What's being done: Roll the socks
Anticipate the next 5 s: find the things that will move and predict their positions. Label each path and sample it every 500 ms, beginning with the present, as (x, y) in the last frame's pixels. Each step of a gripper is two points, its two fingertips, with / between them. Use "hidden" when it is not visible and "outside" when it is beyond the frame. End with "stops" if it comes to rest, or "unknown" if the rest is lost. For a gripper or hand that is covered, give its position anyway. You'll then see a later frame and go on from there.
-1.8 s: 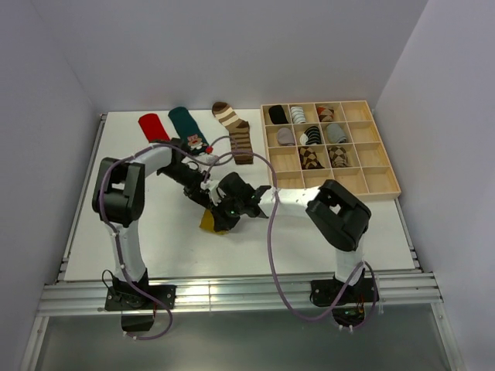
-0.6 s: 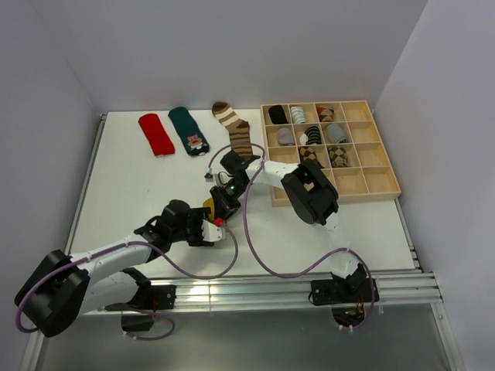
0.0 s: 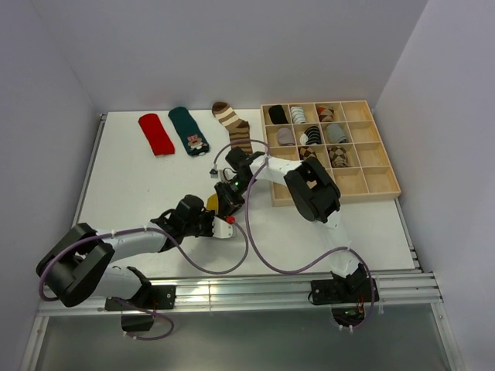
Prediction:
yellow sock: (218, 208) (222, 209) (220, 217) (218, 222) (214, 224) (212, 226) hidden (210, 223) (209, 221) (208, 220) hidden
robot's left gripper: (216, 220)/(216, 221) (216, 221)/(216, 221) (217, 227)/(217, 227) (218, 230)/(218, 230) (215, 233)/(215, 233) (214, 233)/(214, 233) (212, 231)/(214, 231) (204, 209)/(205, 210) (184, 192)/(188, 197) (182, 189)/(189, 200) (202, 217)/(204, 232)
robot's right gripper: (219, 221)/(221, 221) (230, 206)/(240, 204) (257, 191)/(268, 190) (231, 219)/(240, 212) (216, 235)/(222, 225) (214, 243)/(220, 230) (217, 234)/(218, 232) (216, 228)/(217, 226) (214, 226)/(215, 225) (213, 223)/(214, 222) (210, 222)/(211, 221)

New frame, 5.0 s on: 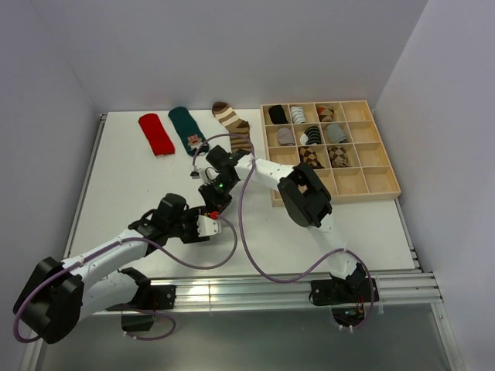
yellow sock: hidden hidden hidden (220, 213) (218, 214) (215, 215) hidden (203, 238) hidden hidden hidden
robot's left gripper: (202, 217)/(204, 232) (207, 212)/(208, 226) (214, 213)/(213, 217) (215, 213)/(215, 218) (217, 214)/(216, 218) (219, 215)/(219, 219) (218, 224)/(218, 227) (212, 236)/(212, 238) (208, 242)/(208, 243) stops
robot's right gripper: (210, 222)/(212, 221) (213, 219)/(214, 219) (217, 215)/(223, 212) (241, 185)/(251, 184) (270, 179)/(280, 178) (232, 223)/(241, 213) (216, 230)/(225, 216) (217, 233)/(224, 218) (214, 239)/(221, 223) (208, 244)/(216, 228) (206, 250)/(214, 235)

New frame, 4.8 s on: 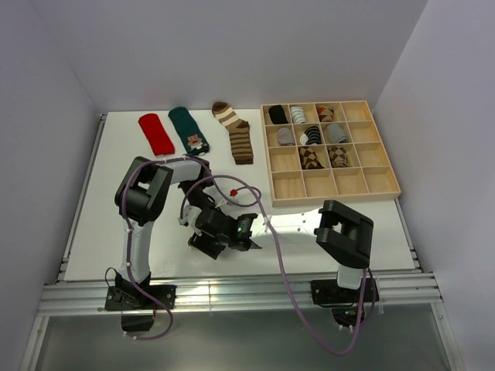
yellow sock: hidden hidden (198, 242) (198, 235) (204, 223) (230, 198) (265, 151) hidden hidden hidden hidden
robot's left gripper: (206, 243)/(207, 245) (206, 243)/(207, 244) (205, 243)/(205, 244) (203, 233)/(204, 236) (197, 216)/(197, 219) (187, 192)/(188, 195) (187, 177)/(189, 179) (189, 171)/(191, 174) stops
robot's right gripper: (205, 249)/(213, 234) (208, 249)/(216, 234) (209, 245)/(211, 241) (208, 239)/(211, 235) (212, 231)/(215, 227) (231, 209)/(235, 206) (281, 154)/(286, 154) (289, 165)/(294, 165) (282, 168)/(286, 168) (277, 168)/(289, 169) (275, 160)/(291, 162)

